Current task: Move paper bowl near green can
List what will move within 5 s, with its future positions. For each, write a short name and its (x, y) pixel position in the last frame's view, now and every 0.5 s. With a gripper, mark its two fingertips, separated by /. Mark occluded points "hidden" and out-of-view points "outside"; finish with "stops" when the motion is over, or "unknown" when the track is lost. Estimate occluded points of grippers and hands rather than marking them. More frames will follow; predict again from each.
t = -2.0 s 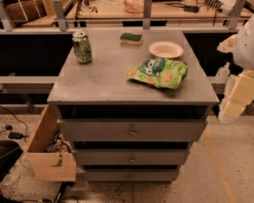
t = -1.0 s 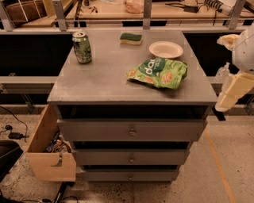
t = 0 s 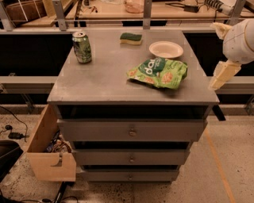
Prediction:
robot gripper: (210, 25)/(210, 89) (211, 24)/(210, 87) (209, 23)/(211, 83) (206, 22)/(213, 78) (203, 20)/(211, 73) (200, 17)/(207, 69) (196, 14)/(203, 65) (194, 11)/(199, 63) (189, 10)/(194, 61) (182, 15)/(187, 62) (174, 23)/(181, 61)

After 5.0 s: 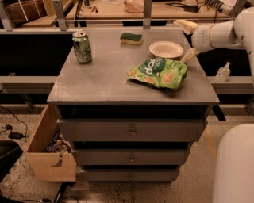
white paper bowl: (166, 51) (164, 49) (160, 45) (161, 44) (160, 44) (159, 34) (154, 23) (145, 18) (138, 6) (121, 23) (109, 38)
robot gripper: (174, 23)/(181, 61) (169, 36)/(173, 56) (170, 44)/(171, 50) (170, 44)/(170, 49) (169, 43)/(169, 49) (168, 33)/(169, 38) (163, 19)/(164, 25) (153, 13)/(154, 19) (146, 2)/(146, 9) (127, 21)/(127, 28) (115, 35)/(116, 43)

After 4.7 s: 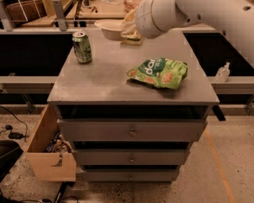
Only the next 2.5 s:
white paper bowl: (115, 29) (107, 42) (99, 55) (94, 64) (95, 67) (96, 70)
robot gripper: (120, 27)/(121, 34) (112, 40)/(113, 47) (104, 52)/(105, 59) (98, 62)/(100, 69) (100, 66)/(101, 73) (101, 70)/(102, 77)

